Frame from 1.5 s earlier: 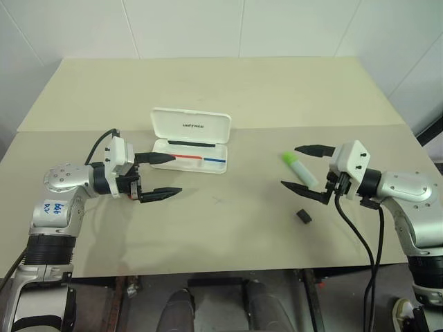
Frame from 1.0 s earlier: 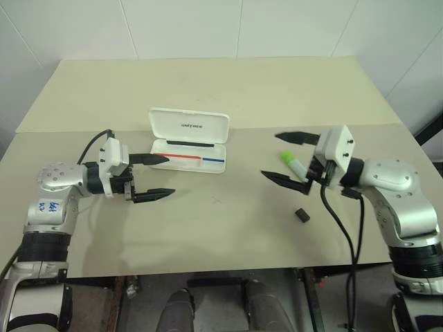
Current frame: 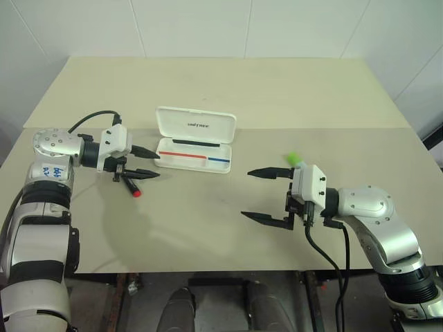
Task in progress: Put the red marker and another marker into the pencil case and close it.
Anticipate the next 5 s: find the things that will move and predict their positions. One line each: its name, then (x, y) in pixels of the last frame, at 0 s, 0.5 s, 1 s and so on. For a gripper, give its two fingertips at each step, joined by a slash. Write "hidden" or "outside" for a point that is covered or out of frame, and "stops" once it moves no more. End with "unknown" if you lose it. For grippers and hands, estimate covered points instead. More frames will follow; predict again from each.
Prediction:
white pencil case: (195, 140) (195, 140) (195, 140) (194, 140) (190, 138) (192, 143) (203, 159) (210, 171) (219, 174) (228, 179) (227, 180)
left gripper: (160, 158)/(161, 175) (164, 158)/(165, 174) (168, 158)/(169, 173) (170, 158)/(171, 173) (170, 162)/(172, 172) (174, 170)/(175, 175) (180, 185)/(180, 190) (184, 198)/(185, 205) (194, 201)/(195, 207) (203, 204)/(202, 213) (206, 203)/(200, 221)
right gripper: (247, 173)/(241, 212) (256, 172)/(249, 209) (265, 170)/(256, 205) (271, 169)/(261, 202) (270, 167)/(259, 202) (270, 169)/(259, 203) (273, 174)/(262, 208) (280, 179)/(268, 213) (280, 178)/(268, 211) (280, 174)/(267, 207) (279, 173)/(265, 206)

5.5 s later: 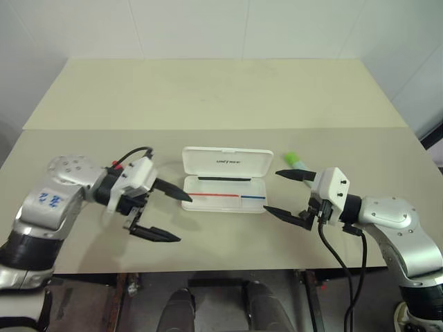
red and black marker: (126, 179) (125, 179) (121, 181) (122, 181) (124, 180) (125, 180) (129, 179) (126, 180) (111, 171) (141, 190) (163, 199)
left gripper: (192, 201)/(181, 239) (143, 193)/(141, 231) (110, 177)/(126, 203) (115, 173)/(146, 187) (112, 177)/(151, 185) (108, 181)/(144, 188) (114, 181)/(143, 180) (120, 180)/(131, 178) (106, 171)/(116, 169) (139, 187)/(148, 192) (163, 195)/(167, 203)
right gripper: (275, 173)/(263, 206) (272, 173)/(263, 209) (268, 168)/(260, 206) (269, 174)/(262, 211) (267, 178)/(262, 216) (267, 179)/(262, 217) (270, 177)/(264, 215) (271, 175)/(264, 213) (271, 174)/(262, 211) (267, 171)/(258, 208) (286, 175)/(278, 213)

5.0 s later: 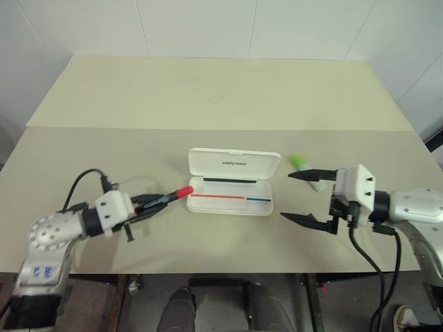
red and black marker: (165, 200) (194, 188) (215, 181) (219, 184) (222, 187) stops
green-capped highlighter: (308, 173) (307, 172) (305, 172) (305, 172) (305, 172) (305, 172) (306, 172) (306, 172) (305, 172) (305, 173) (323, 174)
left gripper: (165, 196)/(168, 204) (195, 184)/(196, 193) (216, 177)/(217, 186) (220, 179)/(220, 190) (224, 181)/(223, 193) (226, 179)/(226, 209) (222, 176)/(224, 211) (219, 166)/(224, 205) (224, 159)/(232, 197) (227, 160)/(235, 199) (229, 163)/(233, 203)
right gripper: (287, 175)/(280, 213) (285, 170)/(274, 212) (276, 169)/(264, 215) (271, 171)/(261, 216) (266, 172)/(258, 217) (266, 172)/(258, 216) (289, 166)/(273, 196) (327, 166)/(300, 179) (319, 176)/(293, 185) (314, 176)/(302, 180) (334, 178)/(322, 182)

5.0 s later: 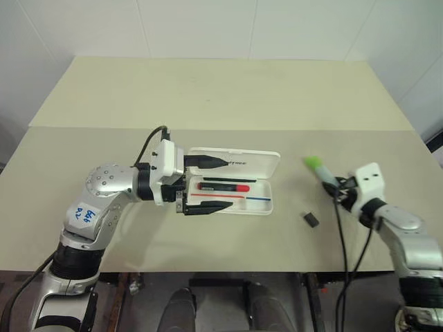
white pencil case: (233, 181) (228, 181) (229, 181) (228, 181) (226, 181) (223, 181) (223, 181) (223, 181) (224, 181) (225, 181) (228, 181)
red and black marker: (224, 187) (219, 187) (221, 187) (220, 187) (217, 187) (215, 187) (215, 187) (215, 187) (215, 187) (218, 187) (219, 187)
green-capped highlighter: (323, 174) (317, 179) (257, 194) (234, 201) (217, 199) (213, 198) (210, 197) (208, 201) stops
small black eraser: (311, 220) (307, 218) (309, 218) (308, 218) (305, 217) (302, 216) (302, 216) (302, 216) (303, 216) hidden (307, 217)
left gripper: (229, 163)/(233, 203) (211, 174)/(211, 212) (188, 178)/(187, 215) (187, 183)/(186, 220) (187, 184)/(186, 221) (187, 183)/(187, 221) (188, 183)/(187, 221) (189, 183)/(188, 221) (191, 185)/(190, 222) (194, 183)/(193, 221) (210, 181)/(207, 220)
right gripper: (334, 178)/(322, 182) (329, 181)/(317, 192) (268, 190)/(263, 207) (242, 195)/(241, 211) (224, 192)/(223, 206) (220, 191)/(218, 205) (207, 188)/(215, 205) (210, 188)/(213, 211) (218, 178)/(216, 206) (247, 189)/(246, 217) (315, 193)/(308, 219)

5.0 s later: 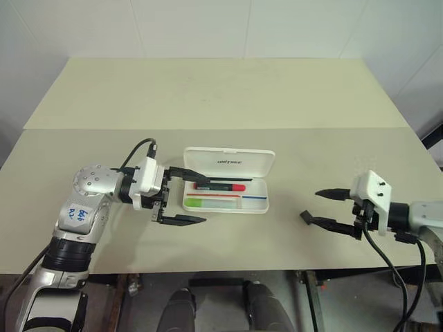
small black eraser: (307, 217) (309, 219) (307, 218) (307, 218) (299, 210) (286, 198) (264, 197) (255, 200) (252, 210) stops
left gripper: (210, 181)/(207, 220) (215, 183)/(210, 222) (219, 184)/(213, 223) (220, 183)/(214, 222) (218, 184)/(212, 223) (215, 184)/(210, 223) (209, 184)/(204, 223) (205, 184)/(201, 223) (206, 184)/(201, 222) (206, 183)/(202, 221) (201, 184)/(198, 215)
right gripper: (315, 193)/(308, 219) (318, 196)/(298, 211) (322, 205)/(301, 218) (314, 212)/(298, 220) (300, 207)/(294, 213) (287, 194)/(282, 201) (262, 193)/(262, 201) (254, 195)/(253, 204) (253, 184)/(252, 214) (258, 175)/(258, 211) (289, 179)/(281, 216)

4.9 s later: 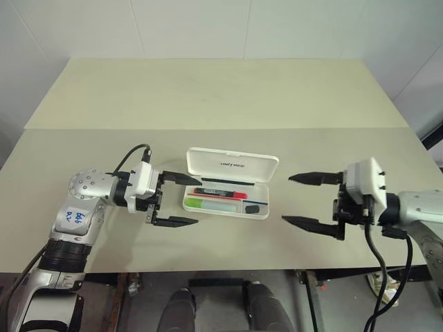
left gripper: (203, 184)/(199, 221) (193, 185)/(193, 187) (196, 200)/(196, 202) (201, 208)/(199, 210) (205, 206)/(204, 208) (206, 208)/(206, 211) (203, 213)/(202, 216) (177, 183)/(176, 186) (176, 154)/(176, 156) (190, 149)/(190, 152) (199, 152)/(199, 155)
right gripper: (288, 178)/(281, 216) (292, 179)/(281, 216) (289, 176)/(276, 212) (287, 172)/(273, 208) (286, 171)/(272, 207) (286, 171)/(272, 207) (283, 173)/(270, 209) (284, 171)/(271, 207) (291, 164)/(276, 200) (293, 165)/(278, 203) (292, 166)/(276, 205)

